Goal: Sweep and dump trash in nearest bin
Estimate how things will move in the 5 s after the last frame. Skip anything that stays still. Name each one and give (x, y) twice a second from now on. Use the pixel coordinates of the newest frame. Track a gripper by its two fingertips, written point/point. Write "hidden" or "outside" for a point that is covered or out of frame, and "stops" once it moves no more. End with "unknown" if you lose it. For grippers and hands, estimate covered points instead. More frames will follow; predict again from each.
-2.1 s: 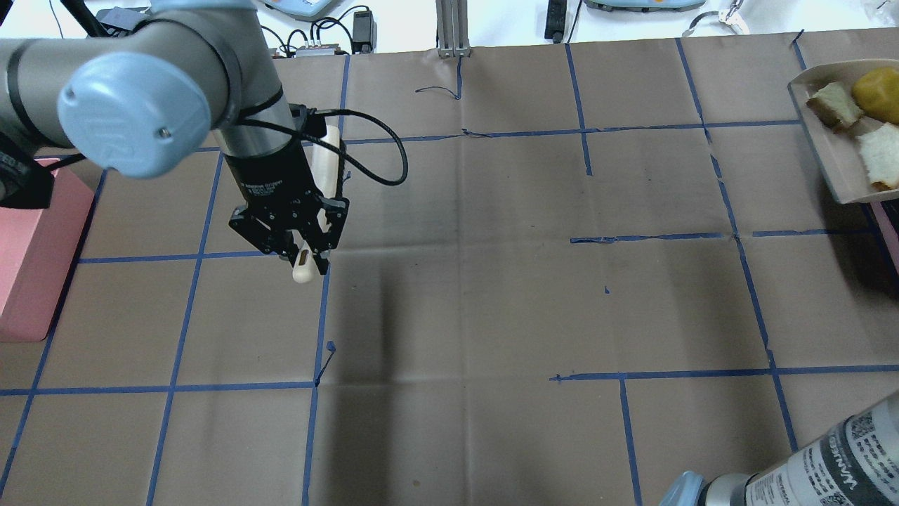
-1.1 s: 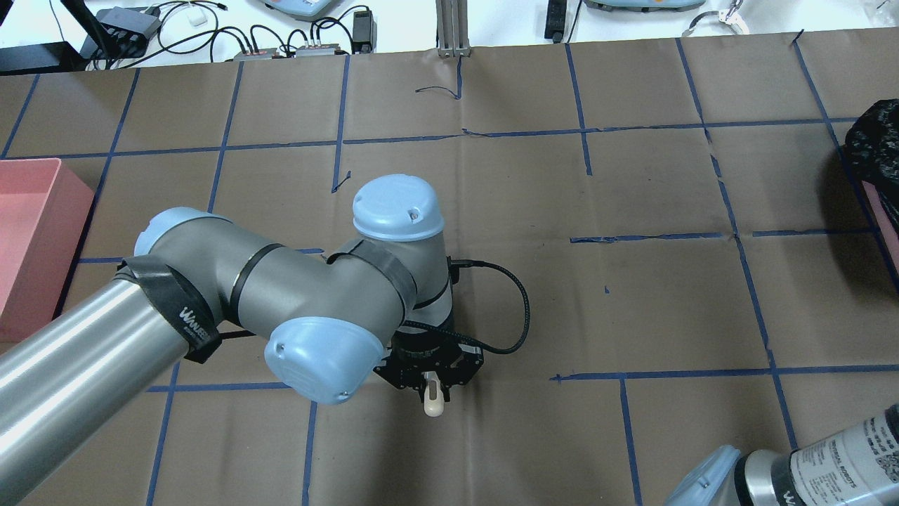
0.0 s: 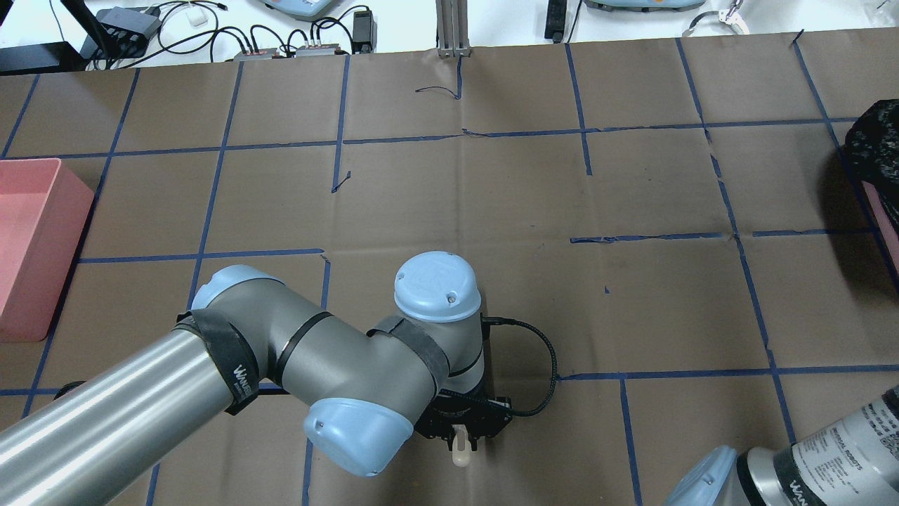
robot's left gripper: (452, 444)/(470, 443) (453, 441)/(472, 440) (452, 437)/(470, 436) (448, 441)/(466, 440) (445, 437)/(472, 436) (437, 399)/(483, 396) (371, 305)/(428, 303) (261, 229)/(332, 231) (205, 209)/(280, 206) (195, 209)/(271, 207) (196, 199)/(272, 196)

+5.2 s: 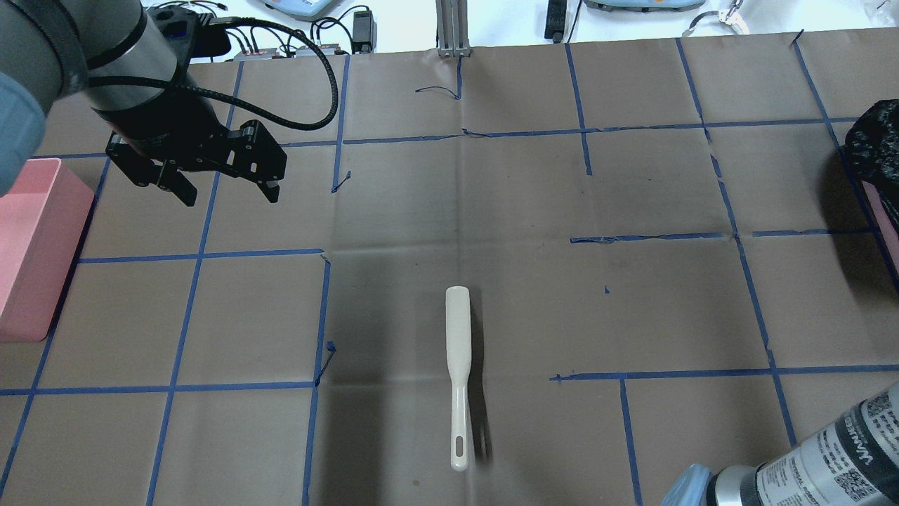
white dustpan: hidden hidden hidden hidden (891, 109) (867, 102) (798, 88) (708, 82) (621, 86) (550, 118) (494, 144)
robot's right gripper: outside outside outside outside outside outside (874, 122)/(885, 106) (761, 124)/(776, 112) (659, 136)/(678, 128) (575, 170)/(595, 165) (513, 189)/(533, 185)

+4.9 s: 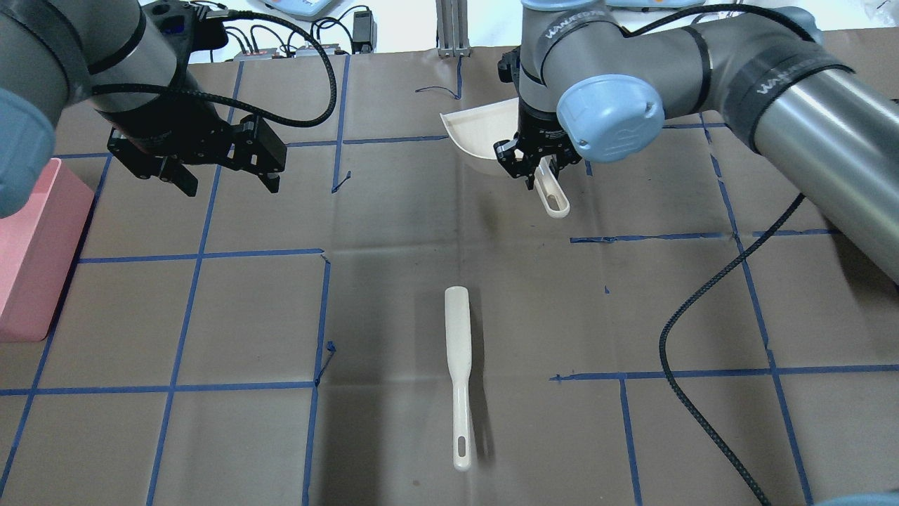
white dustpan: (506, 141) (464, 154) (453, 163) (458, 163) (457, 167) stops
robot's right gripper: (527, 188)/(547, 183) (465, 194)/(484, 192) (451, 214)/(469, 212) (455, 206)/(473, 204) (452, 211)/(470, 210) (452, 214)/(470, 213) (441, 204)/(492, 202) (486, 168)/(541, 168) (554, 149)/(616, 146) (639, 152)/(710, 144) (663, 179)/(740, 171)

